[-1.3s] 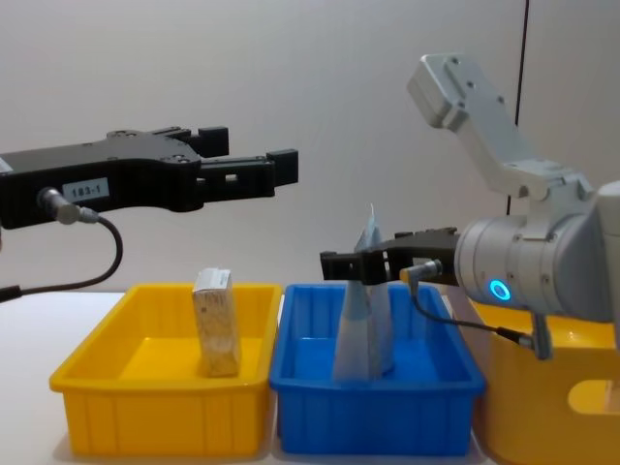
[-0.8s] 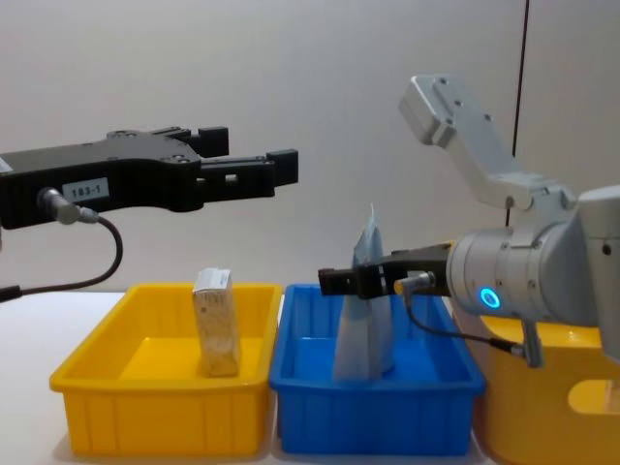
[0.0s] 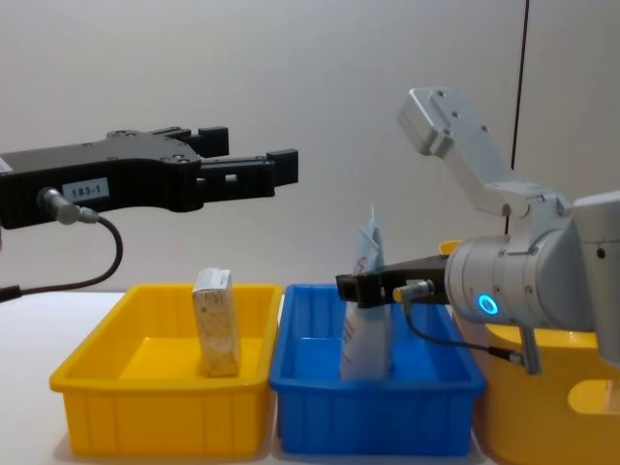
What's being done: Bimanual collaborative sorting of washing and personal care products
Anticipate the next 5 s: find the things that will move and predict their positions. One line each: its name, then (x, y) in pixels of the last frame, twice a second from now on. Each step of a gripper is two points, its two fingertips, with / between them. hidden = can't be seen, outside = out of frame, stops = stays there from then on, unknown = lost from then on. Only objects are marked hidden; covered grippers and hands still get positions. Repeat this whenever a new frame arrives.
white and light blue tube with red logo: (364, 327) (367, 327) (372, 306) (387, 235) (421, 148) (470, 87) (514, 110) (540, 186) (550, 295) (557, 311) (553, 313)
right gripper: (343, 287)/(371, 278) (351, 285)/(368, 279) (362, 262)/(372, 258) (382, 190)/(392, 187) (423, 98)/(434, 96) (478, 30)/(489, 30) (518, 62)/(529, 62) (544, 94)/(561, 93) (540, 119)/(581, 115) (530, 127)/(593, 121) (525, 130)/(596, 122)

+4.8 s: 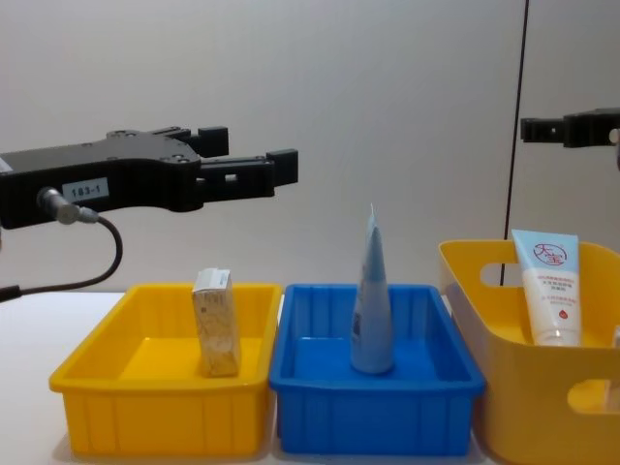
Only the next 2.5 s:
right gripper: (527, 130)/(598, 122) (519, 132)/(589, 124) (505, 137)/(573, 128) (483, 151)/(543, 137) (461, 177)/(509, 153) (442, 208)/(478, 172)

